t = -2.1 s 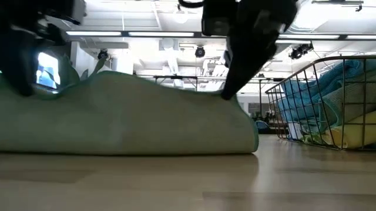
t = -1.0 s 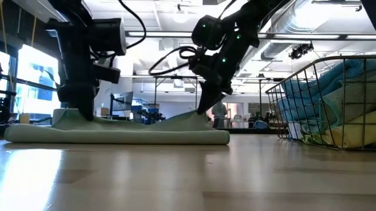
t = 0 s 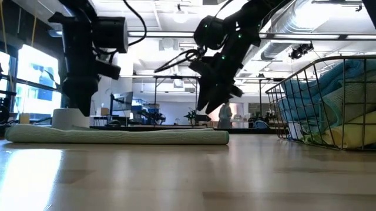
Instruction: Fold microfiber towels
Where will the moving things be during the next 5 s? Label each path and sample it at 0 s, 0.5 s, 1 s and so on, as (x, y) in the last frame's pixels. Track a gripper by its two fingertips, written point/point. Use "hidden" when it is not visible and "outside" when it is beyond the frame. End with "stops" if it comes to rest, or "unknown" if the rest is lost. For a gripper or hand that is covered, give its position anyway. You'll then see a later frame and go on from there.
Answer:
light green microfiber towel: (117, 136) (117, 136) (138, 137) (162, 138) (162, 138) (162, 138) (162, 138) (149, 139) (127, 140) (109, 142) (108, 142)
robot's left gripper: (88, 111)/(88, 115) (61, 137)/(58, 139) (71, 139)/(73, 139) (122, 119)/(126, 113) (128, 121)/(129, 120) (121, 122)/(122, 121) (125, 125)/(127, 125) (108, 146)/(110, 147) (70, 151)/(73, 150) (78, 136)/(81, 134) (75, 138)/(78, 136)
robot's right gripper: (198, 110)/(205, 113) (206, 119)/(218, 124) (206, 119)/(217, 123) (204, 118)/(211, 119) (206, 137)/(212, 135) (191, 117)/(197, 118) (218, 126)/(224, 124) (209, 123)/(216, 122) (207, 123)/(215, 123) (203, 120)/(213, 125) (193, 134)/(205, 141)

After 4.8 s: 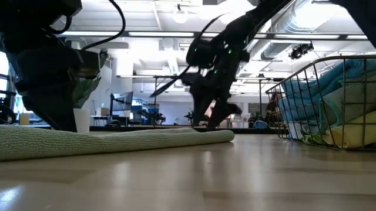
light green microfiber towel: (109, 142) (108, 142) (108, 141) (110, 141) (154, 133) (164, 127) (157, 127) (146, 128) (145, 132) (145, 134) (145, 137)
robot's left gripper: (75, 138)/(78, 137) (75, 138)/(79, 136) (76, 137)/(80, 135) (76, 137)/(81, 134) (97, 125)/(102, 118) (108, 114)/(116, 103) (107, 50)/(112, 33) (91, 22)/(93, 10) (84, 16)/(85, 6) (84, 21)/(86, 11) (92, 27)/(93, 18)
robot's right gripper: (195, 124)/(207, 131) (193, 134)/(204, 142) (187, 135)/(195, 141) (194, 141)/(195, 141) (216, 119)/(216, 119) (202, 104)/(202, 104) (164, 109)/(164, 109) (135, 102)/(135, 102) (137, 114)/(137, 114) (140, 113)/(143, 115) (177, 112)/(184, 117)

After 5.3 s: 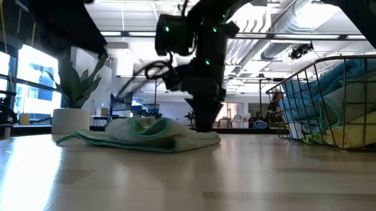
light green microfiber towel: (146, 137) (134, 136) (123, 136) (118, 135) (116, 135) (114, 136) (103, 136) (101, 137) stops
robot's left gripper: (108, 52)/(109, 47) (125, 88)/(126, 84) (130, 142)/(132, 141) (84, 127)/(84, 125) (113, 109)/(116, 108) (112, 136)/(115, 137) (62, 107)/(62, 104) (108, 107)/(111, 106) (94, 138)/(96, 139) (49, 116)/(48, 113) (61, 96)/(61, 92)
robot's right gripper: (200, 138)/(203, 136) (190, 143)/(194, 143) (184, 141)/(189, 142) (183, 140)/(188, 142) (179, 139)/(184, 142) stops

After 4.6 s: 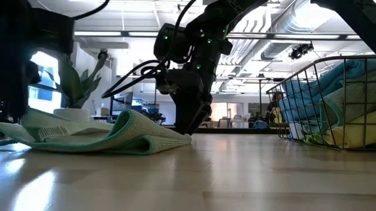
light green microfiber towel: (97, 135) (99, 136) (99, 136) (119, 137) (115, 138) (115, 136) (113, 136) (107, 131) (100, 131) stops
robot's left gripper: (34, 120)/(33, 117) (84, 89)/(86, 86) (102, 117)/(104, 117) (73, 132)/(75, 132) (71, 142)/(73, 142) (137, 96)/(137, 95) (142, 142)/(141, 143) (117, 143)/(121, 144) (108, 103)/(111, 103) (96, 124)/(98, 124) (92, 140)/(94, 139)
robot's right gripper: (179, 139)/(184, 142) (177, 139)/(182, 141) (175, 138)/(181, 141) (181, 108)/(185, 112) (205, 56)/(206, 58) (211, 19)/(212, 24) (212, 11)/(214, 18) (206, 19)/(212, 22) (202, 37)/(208, 41) (187, 84)/(195, 93) (173, 94)/(183, 106)

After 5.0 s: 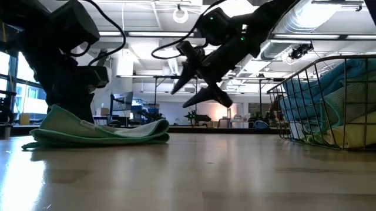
light green microfiber towel: (98, 131) (103, 131) (103, 131) (103, 131) (135, 129) (166, 127) (214, 104) (265, 68) (290, 51) (305, 69) (310, 59)
robot's left gripper: (92, 140)/(94, 139) (98, 138)/(100, 137) (97, 139)/(100, 137) (100, 138)/(103, 136) (105, 134)/(108, 132) (135, 74)/(137, 69) (129, 42)/(130, 36) (128, 46)/(129, 40) stops
robot's right gripper: (173, 94)/(183, 106) (158, 111)/(175, 128) (138, 125)/(155, 144) (135, 129)/(150, 144) (144, 139)/(145, 140) (170, 128)/(170, 128) (219, 90)/(219, 90) (270, 52)/(270, 52) (285, 27)/(285, 27) (316, 65)/(316, 65) (313, 50)/(313, 50)

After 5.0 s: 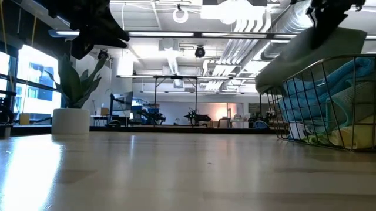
light green microfiber towel: (310, 59) (301, 58) (302, 56) (303, 54) (307, 52) (315, 51) (327, 57) (336, 53) (336, 63) (337, 63) (339, 72)
robot's left gripper: (128, 46)/(130, 41) (128, 45)/(130, 40) (127, 45)/(130, 40) (127, 45)/(130, 40) (127, 45)/(130, 40) (127, 45)/(129, 39) (126, 53)/(129, 47) (129, 60)/(132, 55) stops
robot's right gripper: (313, 50)/(313, 50) (299, 42)/(299, 42) (300, 41)/(300, 41) (306, 37)/(306, 37) (309, 35)/(309, 35) (314, 35)/(314, 35) (336, 53)/(336, 53) (367, 49)/(362, 52) outside/(359, 37) outside outside

